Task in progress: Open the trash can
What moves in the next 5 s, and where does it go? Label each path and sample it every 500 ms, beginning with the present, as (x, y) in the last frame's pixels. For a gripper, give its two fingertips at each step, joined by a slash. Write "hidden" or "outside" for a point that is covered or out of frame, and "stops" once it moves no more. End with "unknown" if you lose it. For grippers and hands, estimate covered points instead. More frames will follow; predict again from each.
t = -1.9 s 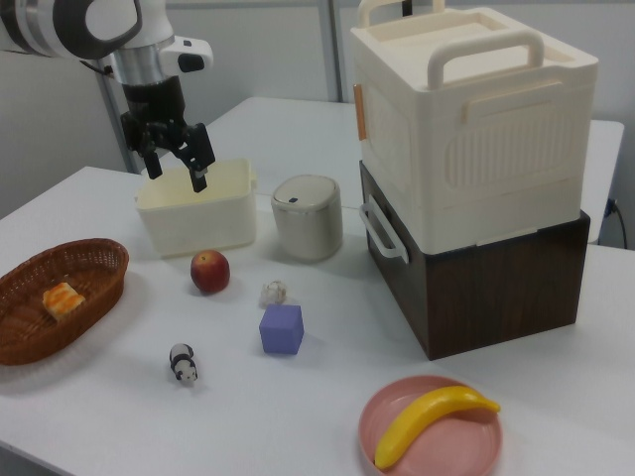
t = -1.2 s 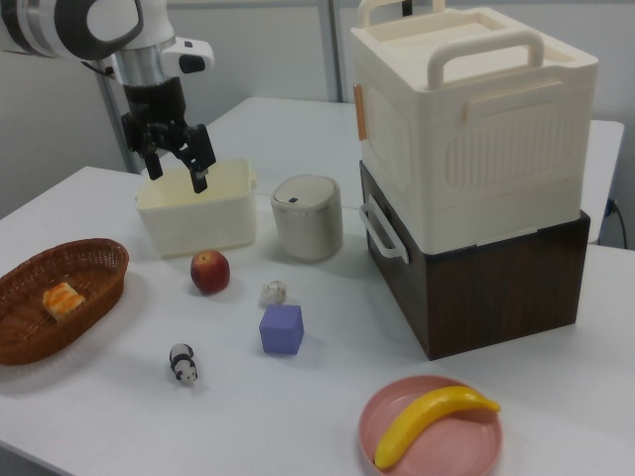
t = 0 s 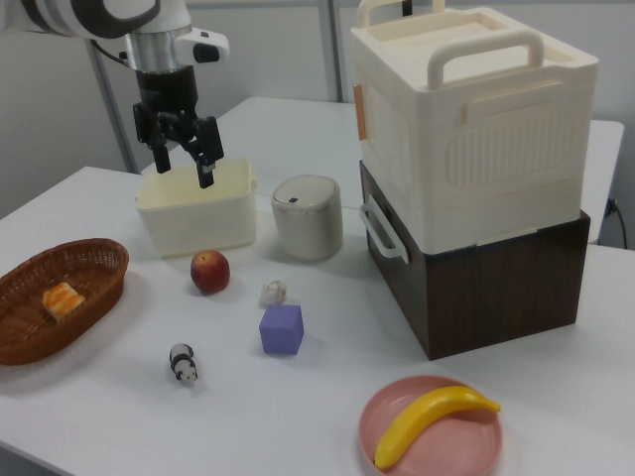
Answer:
gripper: (206, 185)/(166, 173) (204, 182)/(164, 171) (224, 168)/(187, 157) (249, 145)/(245, 143) (284, 158)/(284, 158) (287, 173)/(287, 172) (286, 182)/(286, 182) (290, 183)/(290, 183) (294, 190)/(294, 190) (295, 193)/(294, 193) (296, 195)/(296, 195)

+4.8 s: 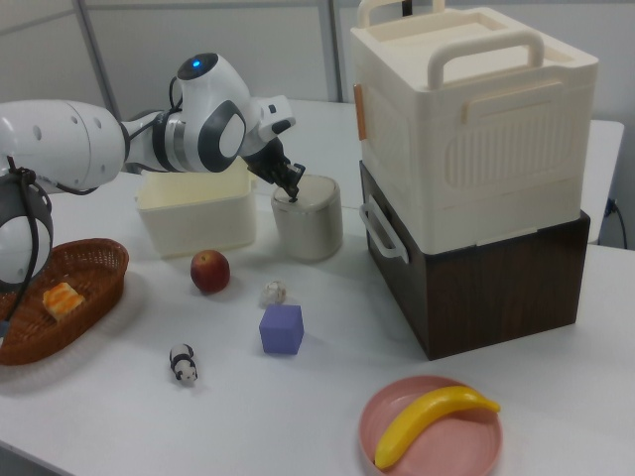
gripper: (295, 194)/(295, 194) (296, 196)/(296, 196) (297, 196)/(297, 195) (298, 195)/(297, 195) (297, 196)/(296, 196) (297, 197)/(297, 197) (296, 198)/(296, 198) (295, 198)/(295, 198) (294, 169)/(294, 169) (270, 150)/(268, 150) (221, 183)/(196, 176)

